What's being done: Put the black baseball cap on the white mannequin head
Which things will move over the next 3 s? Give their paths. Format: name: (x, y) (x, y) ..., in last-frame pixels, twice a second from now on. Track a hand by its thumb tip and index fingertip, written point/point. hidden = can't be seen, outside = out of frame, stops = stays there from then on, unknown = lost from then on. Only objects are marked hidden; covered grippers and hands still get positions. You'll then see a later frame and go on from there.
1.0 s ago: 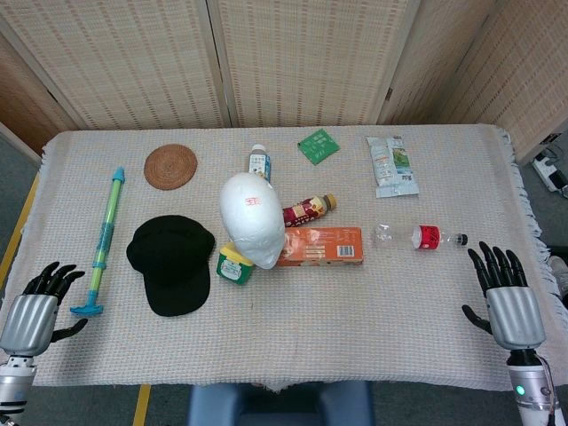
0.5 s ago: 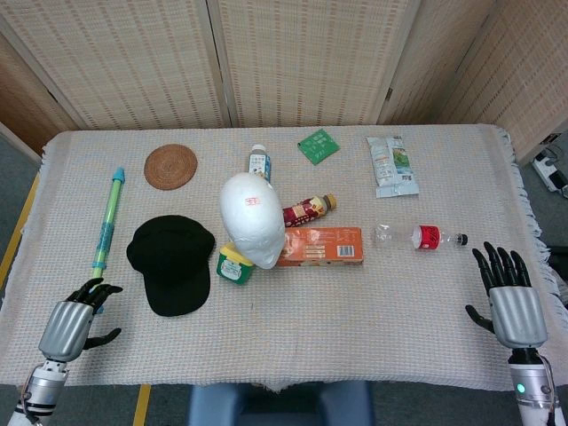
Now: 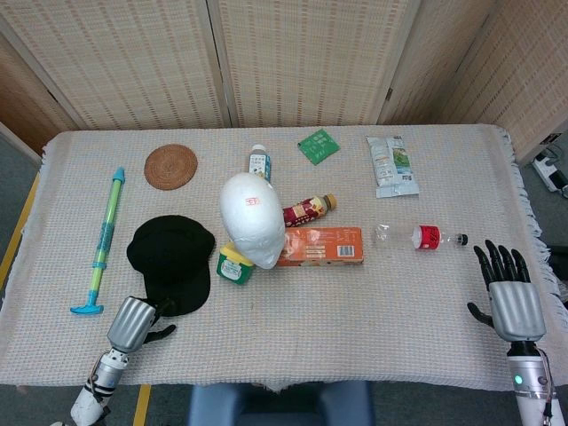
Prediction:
black baseball cap: (171, 262) (171, 262) (166, 256) (152, 219) (150, 168) (231, 191) (248, 218)
left robot hand: (175, 327)/(174, 304) (189, 317)/(187, 296) (168, 304)/(169, 286) (132, 264)/(130, 250) (110, 206)/(102, 197) (190, 218)/(187, 212) (207, 248)/(206, 242)

